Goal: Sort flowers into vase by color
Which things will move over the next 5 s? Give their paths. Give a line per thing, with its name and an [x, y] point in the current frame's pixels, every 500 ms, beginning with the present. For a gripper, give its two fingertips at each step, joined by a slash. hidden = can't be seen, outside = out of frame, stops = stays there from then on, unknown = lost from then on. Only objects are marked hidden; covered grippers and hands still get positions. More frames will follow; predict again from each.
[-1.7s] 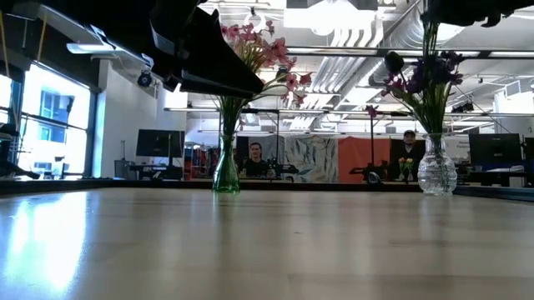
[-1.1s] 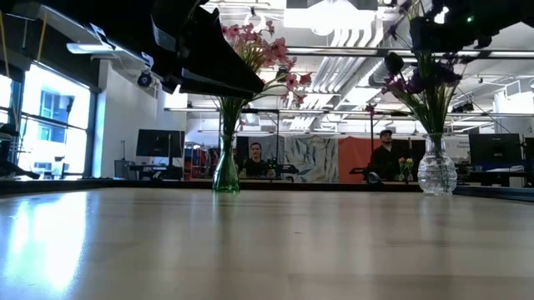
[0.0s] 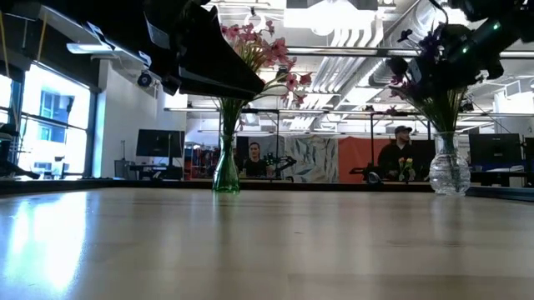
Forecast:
purple flower sprig: [439, 92] [442, 90] [444, 88] [446, 88] [444, 89] [437, 80] [430, 73] [427, 74] stops
robot's right gripper: [422, 94]/[434, 94] [420, 54]/[442, 57] [416, 65]/[437, 70] [423, 39]/[444, 48] [420, 19]/[435, 29] [412, 27]/[413, 27] [428, 24]/[433, 27] outside [429, 69]/[428, 75] [422, 105]/[426, 108] [432, 100]/[446, 99]

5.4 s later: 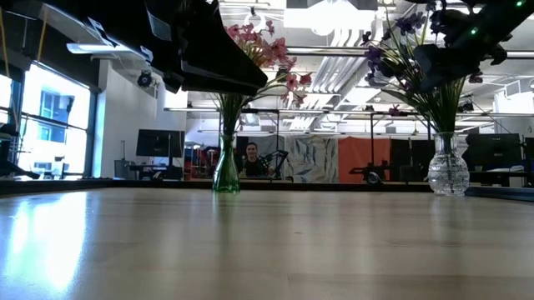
purple flower sprig: [426, 75] [426, 76] [426, 77] [426, 79] [428, 82] [429, 84] [431, 88] stops
robot's right gripper: [423, 87]/[433, 85] [441, 100]/[442, 100] [415, 66]/[427, 65] [405, 78]/[410, 76] [422, 87]/[423, 87] [402, 66]/[415, 64] [418, 95]/[419, 95] [412, 73]/[422, 71] [399, 7]/[411, 16] [432, 15]/[416, 47] [450, 157]/[471, 152]

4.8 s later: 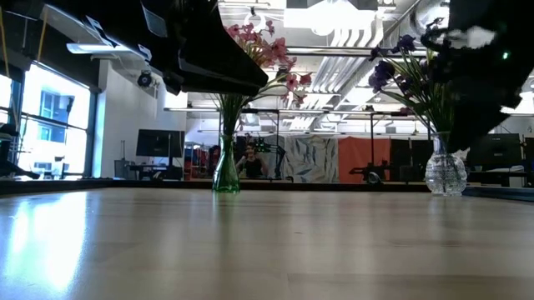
purple flower sprig: [431, 90] [431, 90] [413, 93] [412, 93] [411, 93] [397, 94] [383, 94] [375, 94] stops
clear textured glass vase: [446, 166] [446, 166] [427, 166] [426, 166] [425, 166] [408, 166] [391, 166] [380, 166] stops
dark purple flower bouquet: [438, 100] [438, 100] [420, 102] [419, 102] [418, 102] [403, 102] [387, 102] [379, 103] stops
robot's left gripper: [258, 91]/[265, 83] [258, 91]/[265, 83] [258, 91]/[265, 83] [258, 91]/[265, 82] [258, 91]/[265, 82] [258, 90]/[266, 81] [258, 91]/[266, 81] [258, 91]/[266, 81] [244, 84]/[250, 75] [177, 101]/[178, 97] [160, 75]/[160, 75]
robot's right gripper: [451, 149]/[459, 148] [436, 152]/[469, 145] [415, 156]/[441, 149] [408, 157]/[422, 153] [425, 175]/[441, 171] [409, 156]/[437, 147] [390, 149]/[408, 147] [384, 147]/[395, 147] [396, 129]/[404, 133] [425, 78]/[421, 82] [430, 43]/[430, 43]

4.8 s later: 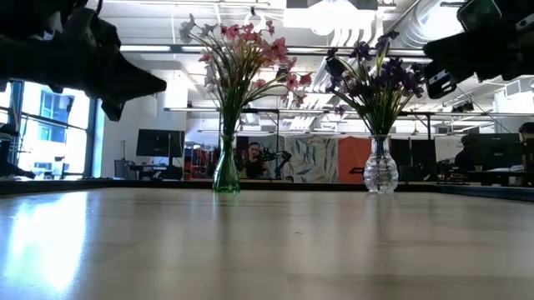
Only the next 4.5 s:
robot's left gripper: [168, 89]/[168, 89] [146, 73]/[146, 73] [132, 68]/[132, 68] [135, 78]/[135, 78] stops
robot's right gripper: [424, 53]/[424, 53] [443, 42]/[443, 42] [438, 53]/[438, 53] [420, 82]/[420, 82] stops

